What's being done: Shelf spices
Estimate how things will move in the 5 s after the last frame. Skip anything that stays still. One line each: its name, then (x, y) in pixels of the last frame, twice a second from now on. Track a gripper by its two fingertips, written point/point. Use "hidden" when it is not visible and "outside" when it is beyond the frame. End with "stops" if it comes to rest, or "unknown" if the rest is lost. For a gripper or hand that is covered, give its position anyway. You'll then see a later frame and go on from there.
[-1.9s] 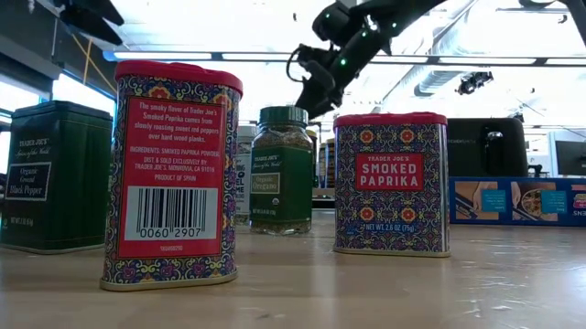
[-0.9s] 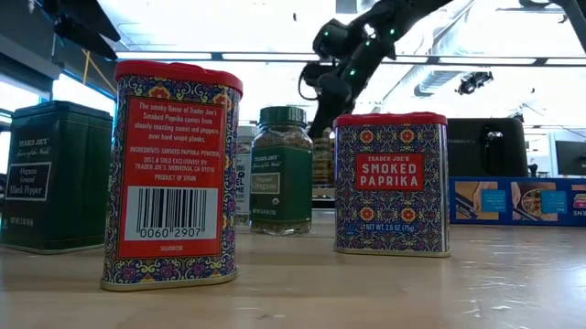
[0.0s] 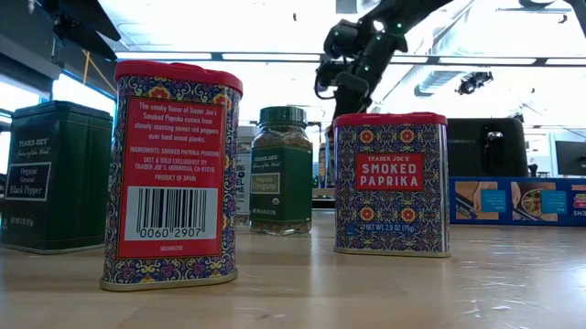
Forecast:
robot's left gripper: (120, 60)/(123, 43) (120, 60)/(123, 43) (121, 60)/(125, 43) (158, 82)/(162, 66) (177, 89)/(185, 76) (178, 93)/(186, 80) (178, 93)/(186, 80) (177, 96)/(186, 83) (178, 88)/(184, 75) stops
robot's right gripper: (330, 136)/(333, 139) (332, 138)/(335, 139) (329, 100)/(333, 101) (296, 57)/(296, 60) (322, 113)/(330, 118) (324, 142)/(330, 143) (321, 134)/(327, 135) (308, 111)/(310, 113) (229, 74)/(232, 79) (205, 78)/(212, 88) (195, 98)/(209, 109)

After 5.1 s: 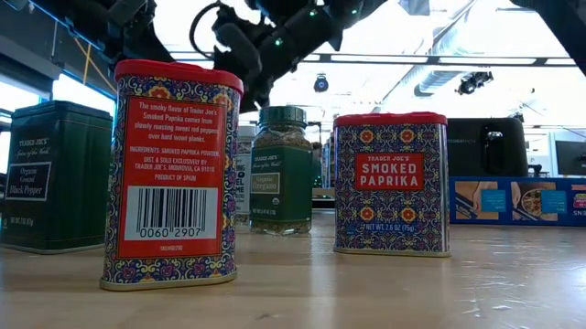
robot's right gripper: (192, 105)/(206, 116) (191, 140)/(208, 148) (200, 142)/(210, 147) (258, 77)/(263, 80) (286, 130)/(290, 133) (289, 139)/(294, 142) (294, 143)/(299, 144) (302, 148)/(304, 146) (307, 150)/(306, 144) (309, 150)/(307, 144) (312, 151)/(310, 143)

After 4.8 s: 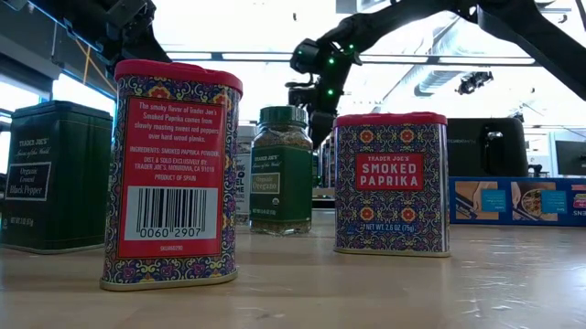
green-lidded glass spice jar: hidden hidden hidden hidden hidden hidden hidden (259, 84) (277, 115) (296, 146) (307, 164)
robot's left gripper: (174, 89)/(181, 76) (182, 78)/(190, 62) (176, 57)/(178, 34) (143, 63)/(147, 44) (140, 76)/(145, 59) stops
robot's right gripper: (310, 151)/(308, 143) (311, 140)/(307, 130) (254, 78)/(256, 77) (96, 8)/(130, 37) (106, 107)/(139, 115) (120, 133)/(148, 140) (141, 126)/(158, 128) (265, 64)/(265, 70) (282, 135)/(282, 137) (289, 145)/(289, 146) (292, 131)/(292, 131)

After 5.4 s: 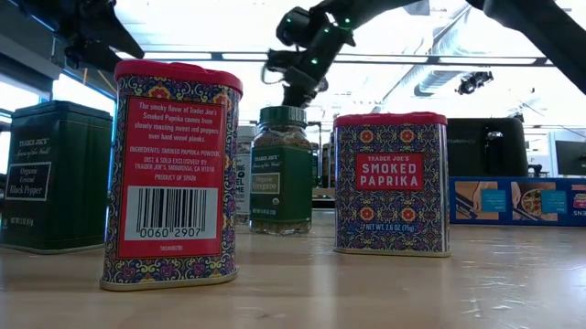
green-lidded glass spice jar: hidden hidden hidden hidden hidden (264, 60) (330, 21) (330, 9) (278, 4) (265, 2) (270, 3)
robot's left gripper: (140, 75)/(147, 58) (142, 73)/(149, 55) (142, 73)/(150, 55) (142, 72)/(150, 54) (143, 70)/(148, 53) (140, 62)/(140, 44) (136, 70)/(135, 51) (143, 55)/(151, 37) (193, 26)/(192, 2) (244, 25)/outside (261, 21)/outside
robot's right gripper: (275, 124)/(278, 125) (260, 158)/(266, 156) (261, 179)/(267, 177) (252, 178)/(256, 176) (225, 80)/(229, 85) (229, 50)/(229, 60) (290, 13)/(286, 24) outside outside outside outside

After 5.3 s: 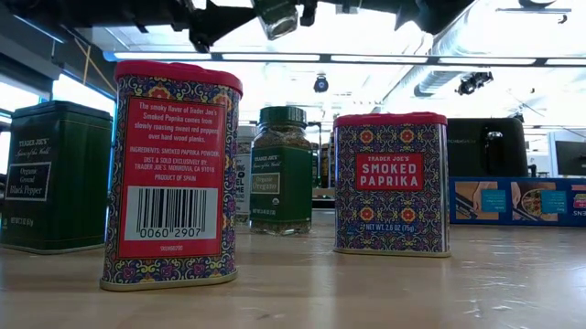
green-lidded glass spice jar: (273, 3) (271, 4) (268, 17) (265, 37) (262, 56) (268, 73) (276, 89) (285, 105) (296, 127) (307, 151) (311, 159)
robot's left gripper: (258, 11)/outside (271, 15)/outside (270, 33)/(270, 15) (264, 74)/(268, 66) (263, 75)/(267, 68) (262, 78)/(266, 71) (261, 79)/(265, 72) (223, 88)/(230, 79) (207, 72)/(212, 60) stops
robot's right gripper: outside outside outside (278, 1)/(281, 17) (269, 6)/(266, 20) (255, 40)/(253, 47) (255, 38)/(254, 44) (276, 69)/(276, 74) (291, 135)/(293, 137) (297, 141)/(300, 142) (300, 143)/(303, 140)

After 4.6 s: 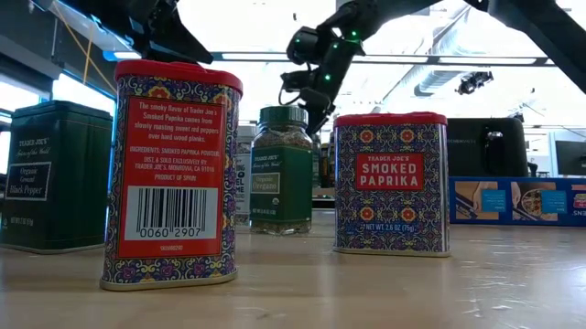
robot's left gripper: (209, 74)/(214, 61) (209, 74)/(213, 62) (207, 78)/(210, 64) (205, 79)/(208, 66) (205, 79)/(208, 65) (205, 79)/(208, 65) (205, 79)/(208, 65) (205, 79)/(208, 65) (205, 79)/(208, 66) (205, 79)/(208, 66) (199, 83)/(203, 70)
robot's right gripper: (299, 143)/(302, 142) (299, 142)/(302, 139) (295, 111)/(297, 110) (308, 116)/(309, 117) (303, 137)/(303, 137) (305, 139)/(305, 139) (298, 130)/(298, 130) (306, 133)/(306, 134) (317, 144)/(317, 144) (317, 143)/(317, 143) (300, 94)/(300, 94)

